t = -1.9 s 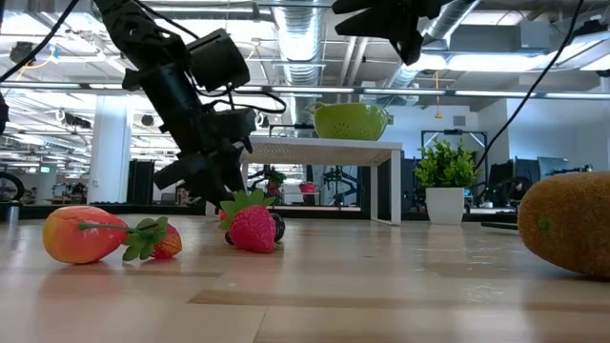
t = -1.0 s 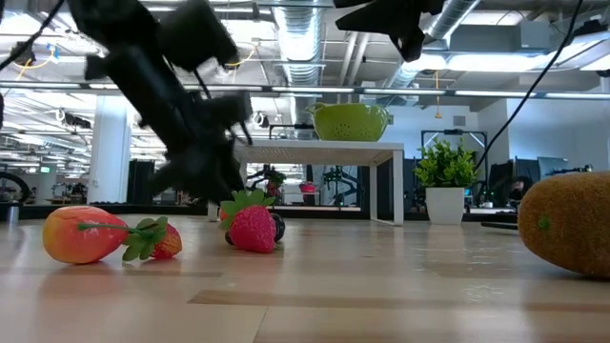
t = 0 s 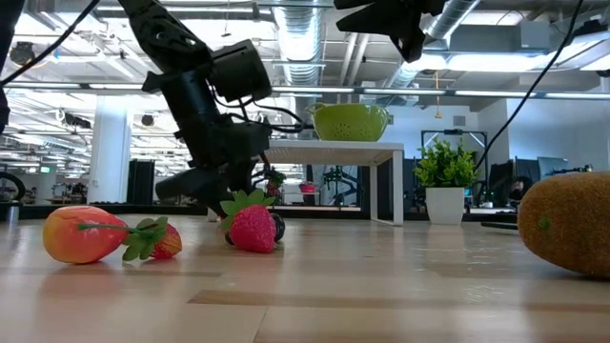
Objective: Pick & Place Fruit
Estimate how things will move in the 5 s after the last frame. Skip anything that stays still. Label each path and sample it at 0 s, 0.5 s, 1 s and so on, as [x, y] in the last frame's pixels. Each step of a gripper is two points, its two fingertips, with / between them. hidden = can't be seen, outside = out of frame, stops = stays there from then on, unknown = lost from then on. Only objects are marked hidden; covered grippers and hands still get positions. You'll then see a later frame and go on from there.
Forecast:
robot's left gripper: [247, 216]/[234, 227] [250, 212]/[236, 225] [254, 140]/[265, 144] [248, 147]/[277, 136] [237, 191]/[262, 187] [226, 209]/[249, 211] [228, 220]/[250, 222] [229, 221]/[252, 223] [238, 221]/[249, 222] [255, 221]/[264, 222] [308, 121]/[314, 114]
robot's right gripper: [336, 9]/[338, 28] [336, 11]/[338, 29] [334, 26]/[337, 44] [332, 57]/[335, 74] [329, 47]/[332, 66] [329, 47]/[332, 65] [330, 45]/[333, 64] [330, 45]/[333, 64] [330, 45]/[333, 64] [330, 42]/[332, 61] [353, 55]/[355, 76]

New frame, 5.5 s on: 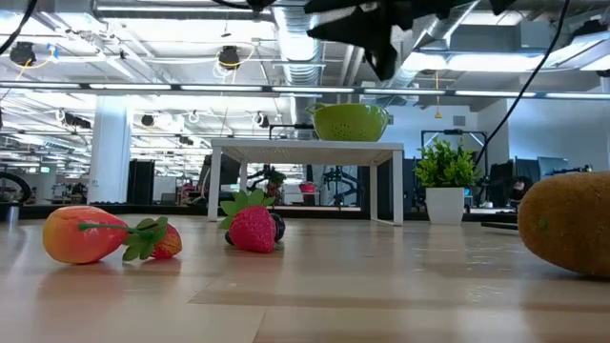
small red-orange fruit: hidden hidden hidden hidden hidden [293, 210] hidden [227, 214] stops
robot's left gripper: outside outside outside outside outside outside outside outside [274, 53]/[290, 48] [237, 135]/[252, 135] [227, 152]/[241, 155]
robot's right gripper: [306, 15]/[309, 36] [295, 4]/[298, 23] outside/[297, 17] [295, 6]/[295, 7] [296, 9]/[296, 9] [329, 4]/[329, 4] [331, 19]/[331, 19] [330, 17]/[330, 17] [423, 127]/[423, 127] [372, 77]/[372, 77] [356, 102]/[356, 102]

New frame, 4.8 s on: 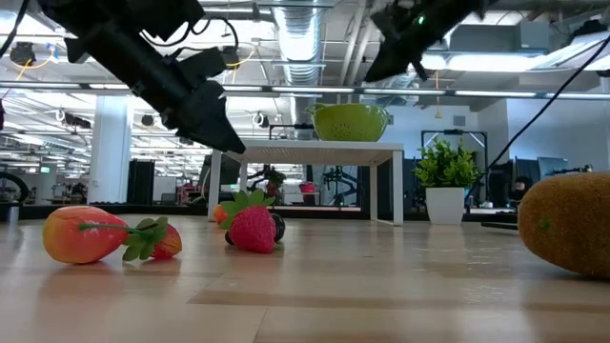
robot's left gripper: [228, 149]/[243, 152] [229, 153]/[241, 156] [232, 150]/[244, 154] [236, 146]/[248, 149] [237, 144]/[249, 148] [238, 143]/[250, 146] [239, 142]/[251, 145] [240, 156]/[243, 164] [230, 200]/[230, 214] [227, 212]/[229, 221] [225, 217]/[222, 225]
robot's right gripper: [365, 81]/[365, 81] [353, 105]/[354, 107] [343, 82]/[354, 95] [350, 89]/[354, 93] [354, 93]/[356, 95] [350, 90]/[361, 99] [349, 88]/[356, 95] [346, 85]/[358, 97] stops

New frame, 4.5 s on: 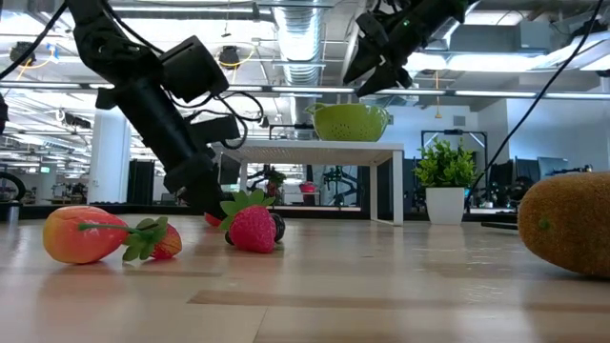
small red-orange fruit: [216, 215] [217, 215] [217, 215] [230, 171] [251, 96] hidden hidden hidden hidden hidden hidden
robot's left gripper: [227, 212]/[229, 221] [225, 217]/[222, 225] [221, 220]/[219, 226] [221, 221]/[221, 224] [256, 146]/[250, 144] outside outside outside outside stops
robot's right gripper: [344, 83]/[356, 96] [343, 82]/[355, 95] [344, 82]/[356, 95] [342, 79]/[354, 93] [335, 5]/[344, 44] outside/[351, 9] outside outside outside outside outside

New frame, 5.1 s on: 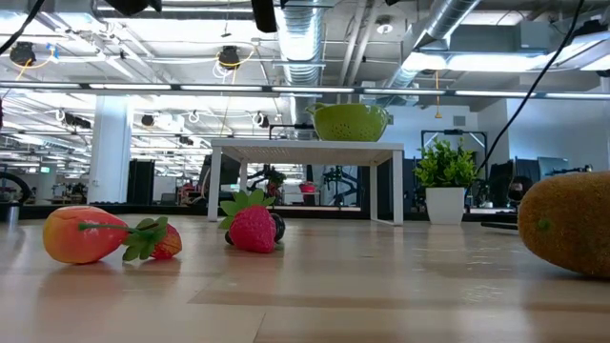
small red-orange fruit: hidden [337, 12] [360, 72] [368, 88] [371, 98] [370, 102] hidden hidden hidden hidden hidden
robot's left gripper: outside outside outside outside outside outside outside outside [261, 8]/outside [166, 109]/[116, 72] [156, 87]/[110, 46]
robot's right gripper: outside [325, 11]/[331, 22] [348, 74]/[356, 80] [358, 96]/[366, 100] [362, 106]/[369, 110] [357, 102]/[369, 109] [340, 74]/[351, 84] [351, 43]/[356, 51] [365, 8]/[369, 18] [360, 19]/[365, 28] [362, 28]/[367, 36]

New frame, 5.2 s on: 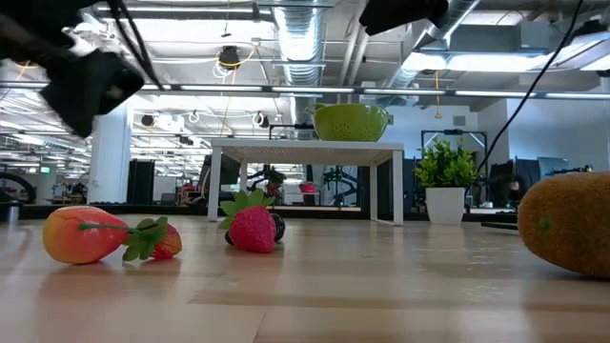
red-orange oval fruit: [85, 234] [85, 234] [85, 234] [93, 234] [101, 234] [135, 185] [188, 105] [258, 34] [280, 8] hidden [334, 0]
strawberry with long stem: [152, 239] [152, 239] [152, 239] [158, 239] [163, 238] [167, 238] [172, 238] stops
robot's left gripper: [87, 130]/outside [112, 186]/[23, 172] [116, 208]/[21, 205] [130, 233]/[40, 232] [124, 239]/[60, 235] [131, 237]/[92, 234] [180, 135]/[154, 124] [273, 32]/[270, 39] [288, 3]/[289, 18] outside outside/[340, 0]
robot's right gripper: [362, 26]/[367, 34] [362, 23]/[367, 32] [361, 23]/[367, 32] [362, 23]/[367, 32] [362, 23]/[367, 32] [362, 23]/[367, 32] [357, 17]/[362, 26] outside/[348, 6] outside/[344, 7] outside/[338, 10] outside/[335, 4]

